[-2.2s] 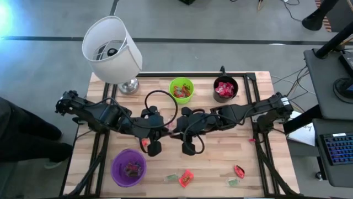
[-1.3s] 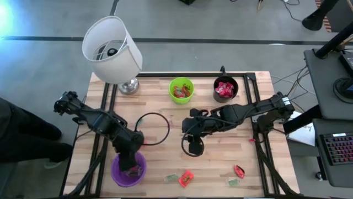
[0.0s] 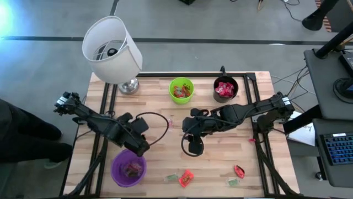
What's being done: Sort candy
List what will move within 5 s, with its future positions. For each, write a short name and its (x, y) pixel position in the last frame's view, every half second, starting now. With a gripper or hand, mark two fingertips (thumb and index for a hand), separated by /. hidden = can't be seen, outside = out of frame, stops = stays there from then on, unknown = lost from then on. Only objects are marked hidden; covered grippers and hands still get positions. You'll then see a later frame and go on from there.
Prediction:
robot's left gripper: (141, 129)/(144, 134) (135, 123)/(138, 127) (135, 119)/(138, 123) (134, 119)/(138, 123) (135, 121)/(139, 124) (136, 120)/(140, 123) (141, 122)/(141, 123) (136, 136)/(136, 136) (138, 150)/(138, 150) (127, 161)/(127, 162) (129, 159)/(130, 164)
robot's right gripper: (183, 138)/(184, 132) (184, 139)/(184, 134) (185, 145)/(185, 139) (187, 149)/(187, 143) (188, 149)/(188, 144) (189, 149)/(189, 144) (189, 149)/(189, 144) (195, 140)/(197, 135) (198, 140)/(199, 135) (194, 142)/(195, 137) (195, 153)/(195, 148)

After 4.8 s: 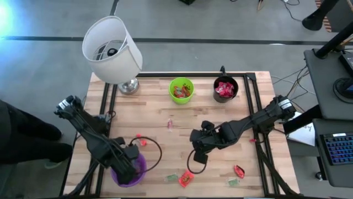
orange-red square candy packet: (186, 178) (186, 178) (186, 178) (186, 178) (186, 178) (186, 178) (186, 179) (185, 179) (184, 180) (185, 177) (182, 145)
robot's left gripper: (127, 161)/(128, 166) (129, 159)/(130, 164) (132, 157)/(132, 162) (134, 155)/(135, 160) (135, 155)/(136, 159) (136, 153)/(137, 158) stops
robot's right gripper: (194, 146)/(195, 140) (193, 165)/(193, 160) (191, 164)/(191, 158) (192, 169)/(191, 164) (193, 169)/(191, 164) (187, 169)/(186, 165) (191, 174)/(189, 170) (188, 176)/(186, 172) (186, 177)/(186, 176) (188, 175)/(188, 174) (186, 145)/(186, 145)

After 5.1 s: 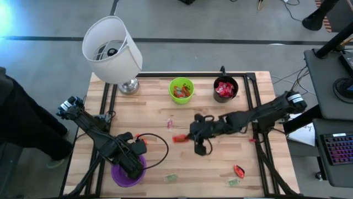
orange-red square candy packet: (181, 138) (180, 106) (185, 85) (186, 87) (185, 90) stops
human hand: outside (17, 128)/(12, 133) (43, 127)/(36, 131) (59, 128)/(52, 132) (72, 132)/(67, 136) (68, 133)/(66, 139) (64, 134)/(64, 141) (61, 135)/(63, 143) outside outside outside
robot's left gripper: (137, 154)/(139, 158) (135, 151)/(136, 155) (138, 131)/(139, 134) (139, 117)/(141, 120) (140, 109)/(141, 112) stops
robot's right gripper: (185, 139)/(185, 139) (184, 107)/(184, 107) (189, 85)/(189, 85) (189, 87)/(189, 86) (189, 90)/(190, 88) (214, 105)/(215, 103) (229, 124)/(230, 122) (236, 139)/(240, 135) (235, 155)/(239, 150) (240, 166)/(244, 161) (238, 175)/(242, 169)

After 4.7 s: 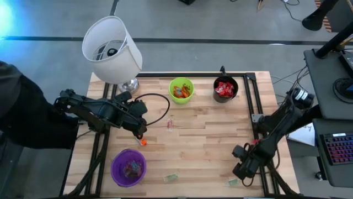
red oval wrapped candy: hidden (239, 171) hidden hidden (207, 128) (192, 105) (184, 92) (178, 89) (176, 91) stops
robot's left gripper: (140, 108)/(142, 112) (140, 108)/(142, 113) (140, 110)/(142, 115) (139, 111)/(141, 116) (139, 111)/(142, 116) (140, 107)/(143, 112) (140, 101)/(143, 106) (140, 101)/(142, 106) (140, 99)/(143, 104) (142, 108)/(146, 114) (156, 116)/(161, 120)
robot's right gripper: (240, 170)/(244, 165) (238, 175)/(241, 170) (239, 173)/(240, 172) (228, 160)/(228, 160) (204, 133)/(205, 133) (192, 98)/(193, 98) (182, 86)/(182, 85) (177, 89)/(180, 87) (185, 95)/(190, 92) (193, 106)/(196, 101) (205, 116)/(207, 110)

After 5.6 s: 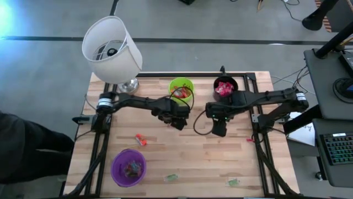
pink wrapped candy: (170, 125) (170, 125) (168, 125) (165, 126) hidden hidden hidden hidden hidden (132, 169) (132, 169)
robot's left gripper: (167, 119)/(172, 122) (167, 122)/(172, 124) (168, 124)/(170, 126) (164, 127)/(164, 127) (166, 130)/(166, 130) (162, 146)/(162, 146) (135, 160)/(135, 160) (120, 162)/(121, 165) (120, 159)/(121, 165) (120, 149)/(121, 156) (125, 141)/(127, 148)
robot's right gripper: (215, 124)/(217, 118) (220, 129)/(221, 122) (221, 128)/(223, 121) (221, 128)/(223, 121) (223, 128)/(225, 122) (222, 130)/(223, 124) (220, 132)/(221, 126) (216, 132)/(218, 126) (198, 132)/(200, 127) (184, 138)/(185, 133) (174, 150)/(176, 146)

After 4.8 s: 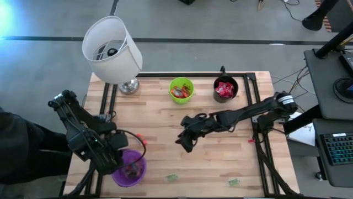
green wrapped candy: (171, 177) (171, 177) (171, 177) (171, 177) (171, 177) (171, 177) (171, 176) (172, 176) hidden (165, 140) (165, 135)
robot's left gripper: (124, 143)/(125, 149) (125, 141)/(126, 148) (125, 141)/(127, 148) (125, 141)/(127, 148) (125, 141)/(127, 148) (125, 141)/(127, 148) (125, 141)/(127, 148) (123, 144)/(125, 150) (136, 137)/(139, 143) (154, 135)/(156, 141) (162, 131)/(164, 137)
robot's right gripper: (176, 141)/(178, 136) (171, 166)/(171, 160) (170, 172)/(169, 166) (170, 176)/(169, 170) (172, 181)/(170, 174) (173, 181)/(171, 174) (173, 176)/(173, 173) (173, 174)/(173, 174) (167, 160)/(167, 160) (168, 139)/(168, 139) (168, 137)/(168, 137)

